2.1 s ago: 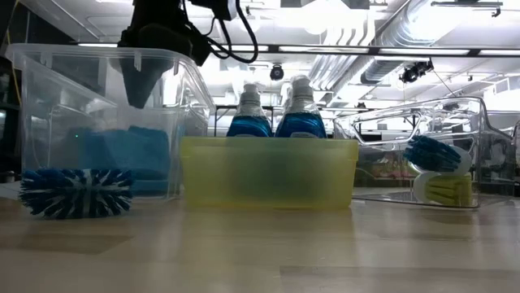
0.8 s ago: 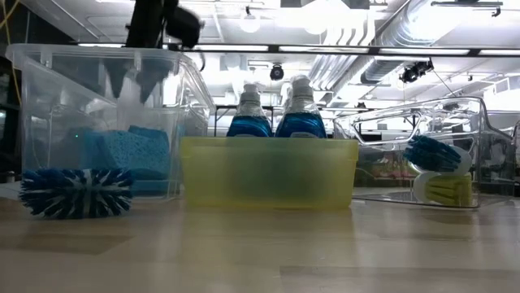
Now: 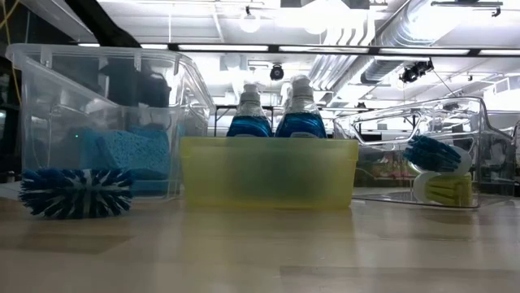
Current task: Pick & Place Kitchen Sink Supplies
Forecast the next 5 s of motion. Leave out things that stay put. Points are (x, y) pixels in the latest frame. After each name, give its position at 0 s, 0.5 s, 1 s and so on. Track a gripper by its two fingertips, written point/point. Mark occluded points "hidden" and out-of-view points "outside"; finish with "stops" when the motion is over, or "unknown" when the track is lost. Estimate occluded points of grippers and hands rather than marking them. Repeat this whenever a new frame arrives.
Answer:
yellow dish brush: hidden hidden hidden hidden hidden (166, 98) (218, 44) (249, 17) (262, 8) stops
robot's left gripper: (104, 169)/(134, 169) (96, 184)/(127, 184) (96, 186)/(113, 187) (102, 186)/(109, 186) (122, 157)/(127, 157) (170, 103)/(174, 103) (229, 37)/(232, 33) outside outside stops

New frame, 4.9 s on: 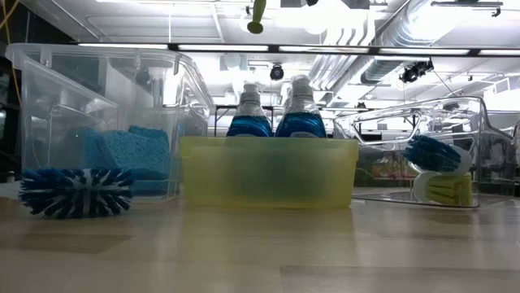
yellow dish brush: (260, 7) (258, 6) (259, 7) (259, 7) (259, 7) (273, 9) (308, 11) (387, 20) (401, 32) (401, 45) (393, 67)
robot's left gripper: outside outside outside outside outside outside outside (228, 13)/outside outside outside outside
robot's right gripper: outside outside outside outside outside outside outside (355, 9)/(355, 11) (388, 32)/(386, 33) (401, 63)/(397, 63) (401, 89)/(396, 89)

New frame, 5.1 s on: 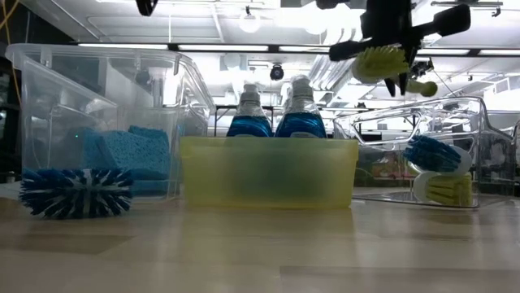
yellow dish brush: (391, 72) (421, 104) (436, 122) (428, 122) (411, 135) (408, 138) stops
robot's left gripper: outside outside outside outside outside outside outside outside (90, 16)/outside (19, 61)/(15, 24) (19, 44)/(16, 1)
robot's right gripper: (403, 93)/(398, 94) (433, 112)/(428, 113) (436, 123)/(432, 124) (417, 131)/(412, 131) (419, 132)/(408, 131) (424, 132)/(404, 128) (431, 94)/(416, 92) (390, 24)/(386, 30) outside/(434, 3) outside/(437, 8) outside/(437, 2)

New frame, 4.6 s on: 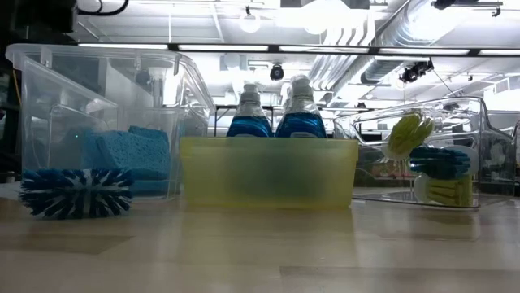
blue dish brush: (62, 193) (62, 193) (62, 193) (62, 193) (62, 193) (62, 193) (83, 189) (45, 169) hidden hidden hidden
robot's left gripper: (5, 60)/outside (58, 36)/outside outside outside outside outside outside outside outside outside outside
robot's right gripper: outside/(437, 9) outside outside outside outside outside outside outside outside outside outside

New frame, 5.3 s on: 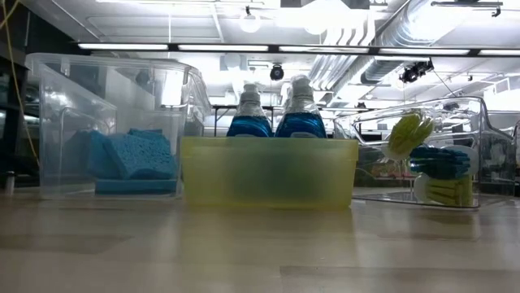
blue dish brush: hidden hidden hidden hidden hidden hidden (404, 5) (407, 14) (409, 32) (421, 54) (438, 72)
robot's right gripper: outside outside outside outside outside outside outside (400, 20)/(396, 20) (418, 52)/(412, 52) (442, 72)/(433, 72) (457, 86)/(447, 86)

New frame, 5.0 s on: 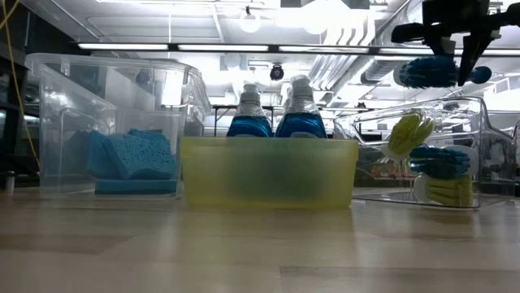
yellow dish brush: (408, 138) (408, 138) (407, 139) (403, 150) (398, 166) (395, 177) stops
blue dish brush: (438, 72) (437, 70) (452, 107) (448, 118) (428, 132) (411, 142) stops
robot's right gripper: (457, 86)/(447, 86) (452, 84)/(442, 84) (458, 100)/(448, 100) (455, 106)/(445, 106) (445, 118)/(436, 117) (446, 120)/(425, 116) (457, 121)/(446, 119) (417, 58)/(418, 68) outside outside outside

